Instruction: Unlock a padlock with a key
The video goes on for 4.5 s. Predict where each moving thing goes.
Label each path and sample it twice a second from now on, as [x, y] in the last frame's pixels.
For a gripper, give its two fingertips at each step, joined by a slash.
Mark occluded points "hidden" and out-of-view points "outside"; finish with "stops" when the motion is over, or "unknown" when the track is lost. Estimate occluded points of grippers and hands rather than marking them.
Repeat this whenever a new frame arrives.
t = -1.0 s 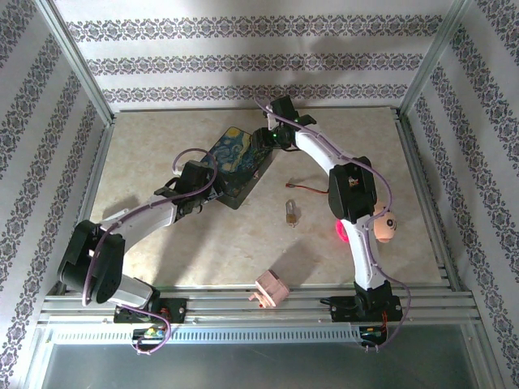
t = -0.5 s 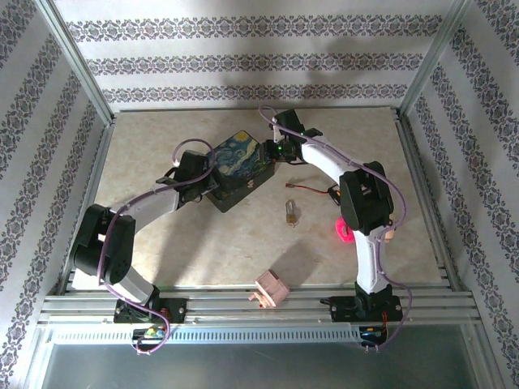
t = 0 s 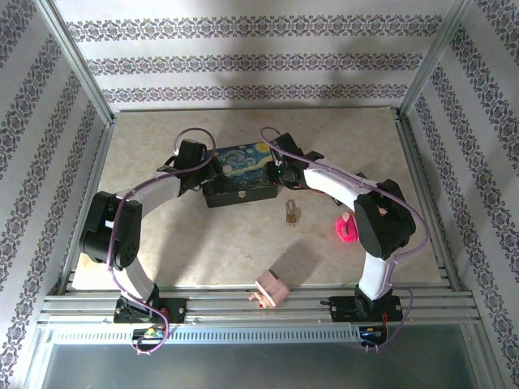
robot's left gripper: [204, 170]/[218, 162] [205, 170]/[224, 160] [165, 166]/[189, 153] [140, 192]/[166, 180] [131, 195]/[161, 185] [147, 188]/[176, 186] [153, 171]/[181, 172] [154, 174]/[181, 174] stops
robot's right gripper: [266, 176]/[278, 177] [266, 178]/[284, 180] [302, 174]/[331, 179] [346, 188]/[377, 196] [360, 200]/[390, 210] [361, 194]/[392, 203] [352, 190]/[382, 194] [345, 182]/[375, 184] [339, 176]/[368, 177] [334, 176]/[361, 175]

